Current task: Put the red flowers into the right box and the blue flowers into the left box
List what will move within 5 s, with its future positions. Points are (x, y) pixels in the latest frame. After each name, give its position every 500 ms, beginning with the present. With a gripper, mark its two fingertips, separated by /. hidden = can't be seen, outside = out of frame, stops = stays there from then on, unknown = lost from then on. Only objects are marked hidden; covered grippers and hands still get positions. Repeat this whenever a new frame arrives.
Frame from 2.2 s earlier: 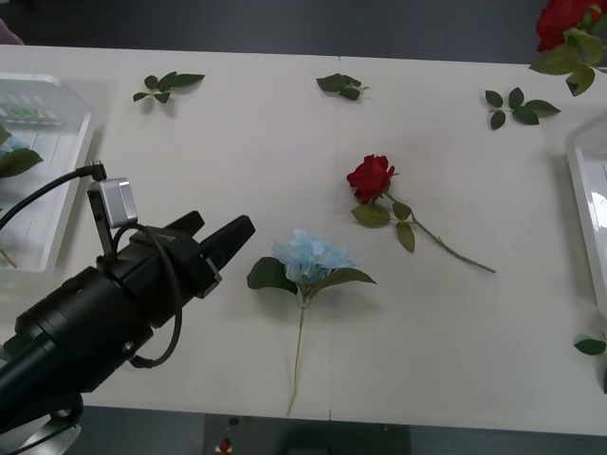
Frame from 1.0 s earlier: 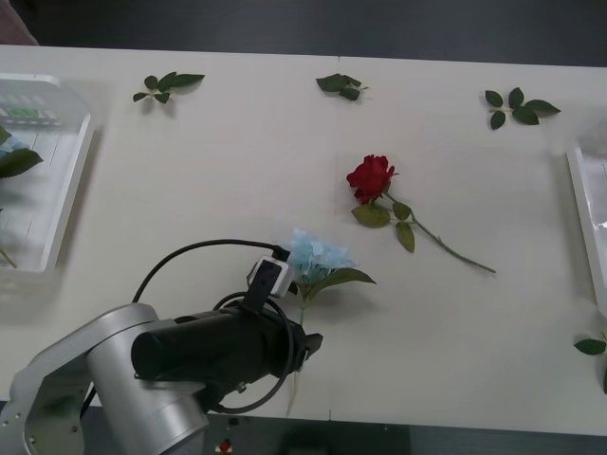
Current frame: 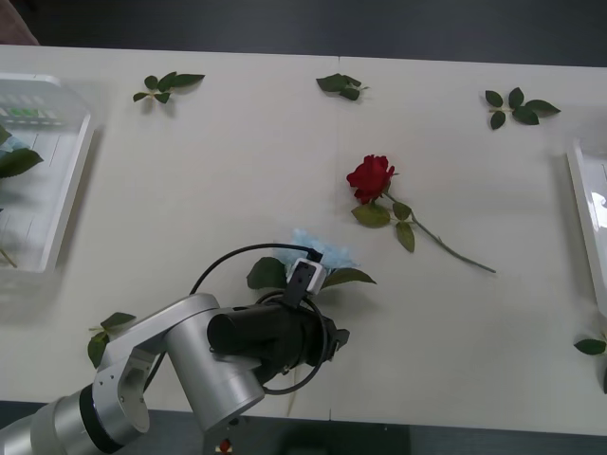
light blue flower: (309, 294) (313, 296) (320, 299) (306, 272) (226, 194) (87, 141) (19, 142) (5, 146) (26, 162) (53, 171) (53, 171)
left gripper: (303, 319)/(345, 337) (306, 323)/(334, 333) (311, 328)/(320, 332) (292, 309)/(298, 312) (218, 232)/(225, 235) (83, 173)/(90, 175) (19, 164)/(26, 166) (0, 167)/(4, 170) (0, 172)/(16, 180) (2, 152)/(24, 164) (25, 112)/(67, 124)
right gripper: outside (553, 225)/(576, 189) (494, 215)/(524, 188) (444, 221)/(474, 198) (406, 225)/(438, 203) (401, 235)/(432, 212) (395, 233)/(428, 211) (406, 232)/(432, 213) (409, 235)/(430, 219) (412, 239)/(423, 229) (417, 228)/(422, 224)

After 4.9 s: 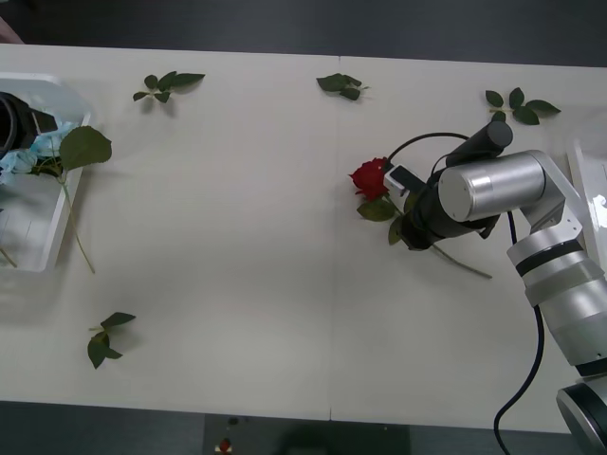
red rose: (403, 209) (418, 185) (497, 171) (568, 158) hidden hidden hidden hidden (601, 180) stops
left gripper: (11, 110)/(53, 123) (81, 119)/(124, 129) (133, 156)/(172, 183) (178, 180)/(209, 226) (194, 174)/(218, 237) stops
right gripper: (414, 233)/(418, 229) (432, 208)/(436, 203) (501, 192)/(506, 187) (566, 178)/(571, 173) outside outside outside outside outside (587, 186)/(605, 116) (563, 197)/(575, 126)

